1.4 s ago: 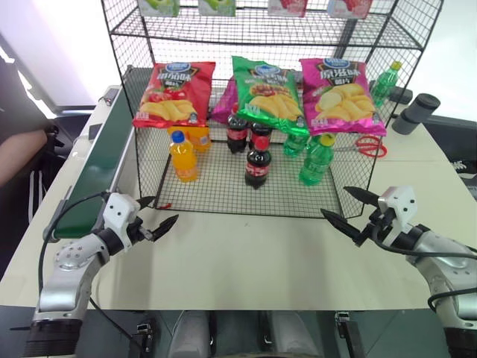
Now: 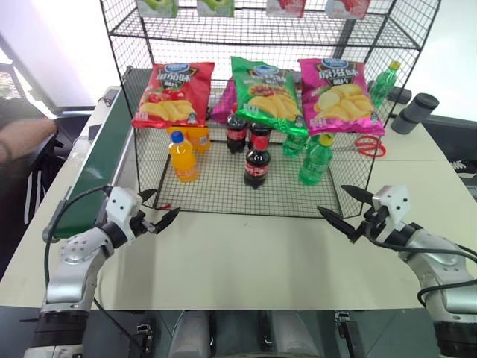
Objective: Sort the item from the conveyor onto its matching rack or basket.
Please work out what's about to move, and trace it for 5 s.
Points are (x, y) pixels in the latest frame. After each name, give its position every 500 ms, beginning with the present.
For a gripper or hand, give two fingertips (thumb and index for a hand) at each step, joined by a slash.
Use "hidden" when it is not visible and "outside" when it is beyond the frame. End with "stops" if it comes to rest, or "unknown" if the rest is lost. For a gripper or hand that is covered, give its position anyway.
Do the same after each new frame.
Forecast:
cola bottle with red cap: (257, 163) (234, 166) (206, 168) (95, 144) (104, 82) (119, 60) (122, 70) (113, 84) (104, 102) (90, 126) (73, 159)
left gripper: (157, 189)/(180, 207) (157, 191)/(180, 208) (156, 191)/(179, 208) (155, 192)/(180, 208) (151, 193)/(176, 208) (145, 189)/(172, 203) (118, 184)/(149, 193) (63, 179)/(102, 177) (57, 180)/(98, 177) stops
right gripper: (341, 186)/(317, 207) (338, 185)/(314, 206) (335, 185)/(312, 205) (331, 185)/(309, 205) (328, 181)/(305, 201) (322, 178)/(301, 198) (315, 177)/(294, 198) (302, 179)/(283, 201) (248, 198)/(234, 235) (237, 204)/(224, 241) (237, 204)/(224, 241)
human hand: (55, 131)/(57, 124) (85, 131)/(94, 119) (122, 140)/(137, 123) (46, 98)/(77, 87) (74, 54)/(95, 47) (98, 36)/(116, 30) (100, 34)/(127, 31) outside outside outside outside

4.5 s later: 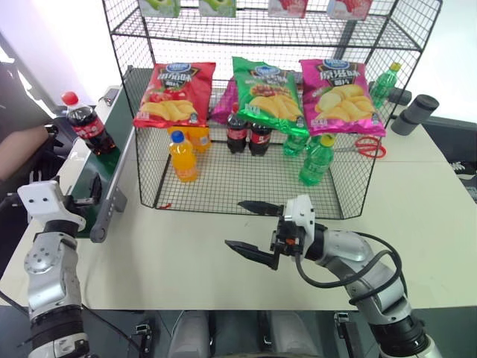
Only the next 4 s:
cola bottle with red cap: (90, 126) (73, 159) (64, 176) (93, 154) (215, 192) (228, 193) (241, 194) (253, 173) (255, 163)
left gripper: (58, 175)/(98, 172) (58, 178)/(97, 175) (56, 180)/(93, 177) (84, 160)/(122, 167) (209, 189)/(231, 213) (221, 190)/(239, 219) (232, 191)/(247, 224) (196, 189)/(216, 211) (180, 186)/(205, 205)
right gripper: (237, 204)/(224, 241) (237, 204)/(224, 241) (237, 203)/(224, 241) (241, 198)/(228, 234) (243, 186)/(229, 219) (245, 185)/(230, 214) (247, 185)/(232, 209) (262, 170)/(244, 185) (267, 163)/(245, 175)

